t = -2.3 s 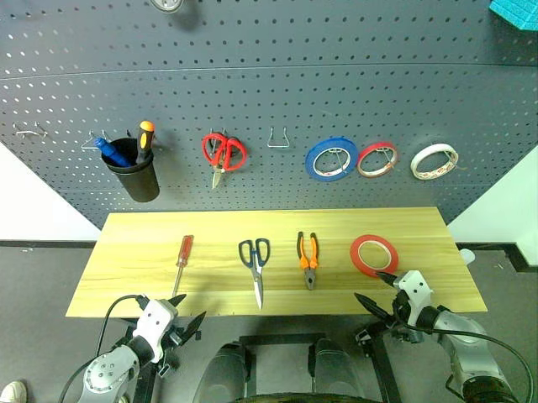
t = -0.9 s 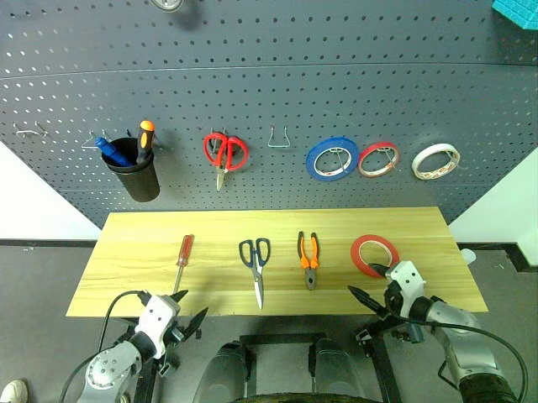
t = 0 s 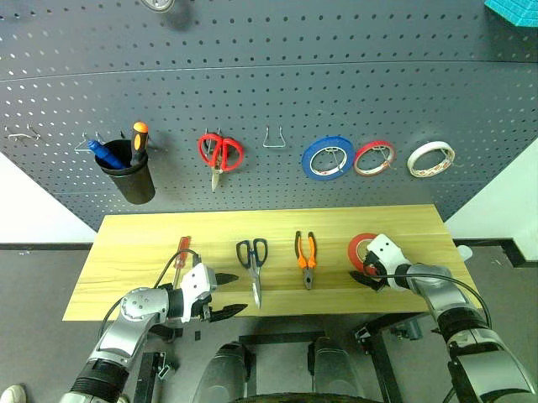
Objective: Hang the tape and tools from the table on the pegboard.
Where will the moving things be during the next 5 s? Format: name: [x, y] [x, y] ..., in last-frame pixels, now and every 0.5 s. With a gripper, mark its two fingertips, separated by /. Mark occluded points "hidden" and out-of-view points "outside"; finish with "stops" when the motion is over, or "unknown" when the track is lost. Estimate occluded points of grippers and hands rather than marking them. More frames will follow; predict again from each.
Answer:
large red tape roll: [372, 254] [369, 255] [371, 238] [374, 196] [374, 173] [368, 166] [362, 160] [357, 157] [351, 155] stops
orange and black pliers: [306, 259] [305, 260] [305, 260] [305, 259] [304, 258] [300, 257] [296, 256] [293, 256] [290, 255] [277, 234] [242, 147]
blue-handled scissors: [253, 267] [252, 267] [253, 267] [252, 266] [252, 266] [248, 266] [244, 265] [241, 265] [238, 266] stops
red-handled screwdriver: [180, 263] [179, 263] [179, 263] [178, 263] [176, 263] [172, 266] [167, 268] [164, 270] [161, 271] stops
left gripper: [239, 277]/[248, 305] [239, 281]/[248, 310] [236, 271]/[246, 298] [225, 254]/[240, 278] [215, 248]/[232, 270] [204, 252]/[219, 275] [192, 256]/[206, 279] [191, 254]/[205, 277] [193, 250]/[208, 273] [178, 237]/[197, 257] [153, 210]/[179, 226]
right gripper: [349, 272]/[365, 252] [353, 270]/[363, 257] [358, 254]/[363, 246] [362, 218]/[366, 209] [357, 204]/[359, 193] [327, 226]/[327, 208] [297, 248]/[296, 224] [281, 258]/[277, 232] [279, 259]/[277, 239] [273, 243]/[279, 229] [236, 168]/[256, 148]

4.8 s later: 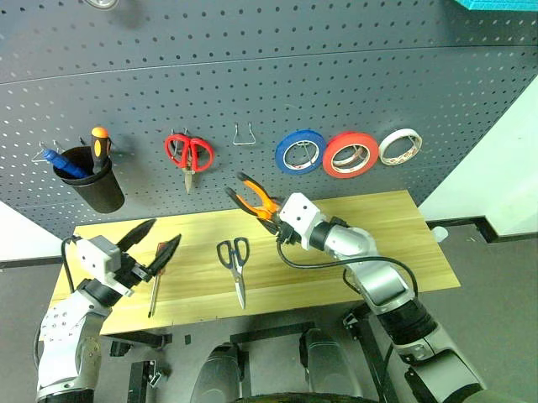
large red tape roll: [351, 155] [351, 155] [352, 149] [353, 141] [356, 138] [365, 139] [364, 141] stops
orange and black pliers: [260, 204] [214, 62] [209, 70] [226, 61] [240, 101] [247, 101] [251, 102] [258, 102] stops
blue-handled scissors: [235, 266] [235, 266] [236, 263] [235, 258] [235, 254] [237, 254] [239, 254] [242, 254] stops
red-handled screwdriver: [157, 273] [157, 273] [157, 269] [155, 263] [155, 259] [157, 258] [159, 257] stops
left gripper: [156, 218]/[182, 234] [148, 197]/[176, 212] [161, 201]/[188, 218] [167, 207]/[196, 224] [169, 212]/[195, 230] [162, 205]/[190, 222] [157, 247]/[184, 259] [165, 264]/[194, 274] [208, 265]/[243, 273] [223, 265]/[254, 269] [233, 264]/[249, 267]
right gripper: [256, 217]/[271, 200] [205, 95]/[233, 71] [198, 98]/[225, 82] [214, 86]/[241, 67] [209, 104]/[253, 76] [236, 131]/[270, 92] [250, 224]/[272, 182] [262, 251]/[280, 220] [299, 243]/[313, 210] [314, 249]/[329, 217] [319, 248]/[335, 215]

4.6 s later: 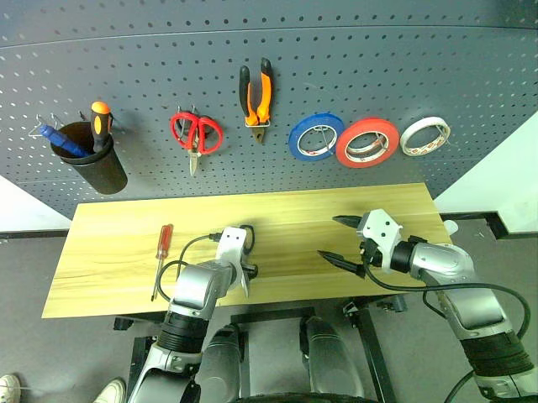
orange and black pliers: [257, 102] [257, 102] [257, 102] [258, 102] [263, 102] [267, 103] [267, 105] [268, 107] [268, 109] stops
blue-handled scissors: [241, 254] [244, 255] [244, 255] [210, 253] [178, 192] [167, 145] [176, 143] [174, 141] [177, 146] [202, 153] [206, 153]
left gripper: [226, 265]/[256, 269] [235, 264]/[247, 266] [236, 262]/[242, 264] [202, 260]/[208, 262] [175, 204]/[181, 207] [166, 161]/[172, 164] [173, 159]/[179, 162] [173, 157]/[179, 161] [175, 160]/[180, 164] [166, 168]/[189, 174] [150, 216]/[181, 219]
right gripper: [317, 251]/[332, 218] [320, 247]/[336, 215] [320, 249]/[335, 216] [322, 251]/[337, 217] [313, 240]/[327, 199] [304, 232]/[317, 187] [302, 234]/[315, 189] [303, 236]/[315, 192] [301, 237]/[313, 193] [301, 238]/[313, 193] [299, 242]/[311, 198]

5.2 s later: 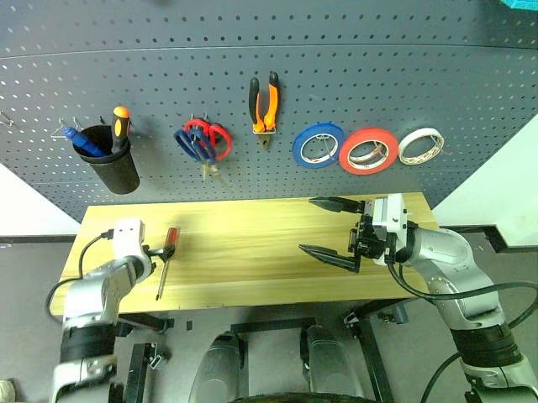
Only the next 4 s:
blue-handled scissors: [201, 152] [178, 154] [188, 154] [199, 152] [189, 153] [184, 152] [179, 152] [193, 153] [203, 156]
red-handled screwdriver: [167, 257] [166, 259] [161, 259] [148, 230] [116, 188] [103, 175] [89, 162] [85, 155] [88, 158]
left gripper: [142, 245]/[174, 246] [148, 249]/[178, 249] [157, 249]/[166, 249] [148, 217]/[156, 220] [102, 164]/[118, 169] [64, 126]/[92, 134] [26, 88]/[67, 99] [113, 209]/[144, 225] [144, 286]/[171, 301]
right gripper: [298, 245]/[308, 201] [298, 249]/[308, 206] [298, 249]/[309, 205] [301, 215]/[316, 171] [302, 202]/[317, 157] [302, 205]/[316, 161] [302, 208]/[316, 165] [333, 256]/[348, 221] [367, 289]/[387, 262]

